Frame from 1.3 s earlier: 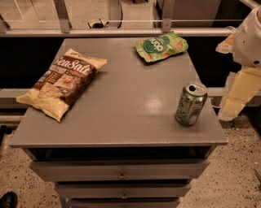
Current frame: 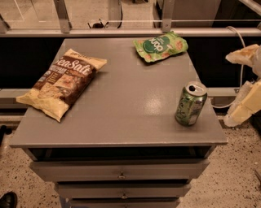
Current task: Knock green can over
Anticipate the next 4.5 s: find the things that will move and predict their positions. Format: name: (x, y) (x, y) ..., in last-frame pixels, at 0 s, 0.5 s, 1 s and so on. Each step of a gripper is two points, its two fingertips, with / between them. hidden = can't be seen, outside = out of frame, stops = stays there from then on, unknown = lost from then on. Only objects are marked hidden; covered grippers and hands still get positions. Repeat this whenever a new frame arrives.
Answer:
green can: (191, 104) (191, 104) (191, 104) (185, 100) (172, 93) (157, 88) (156, 85) stops
robot gripper: (227, 123)/(226, 58) (211, 129)/(214, 71) (197, 129)/(204, 77) (182, 122)/(190, 76) (160, 110)/(168, 66) (134, 103)/(138, 57) (130, 101)/(131, 53) (141, 99)/(142, 51) (162, 96)/(164, 49) (177, 95)/(179, 48)

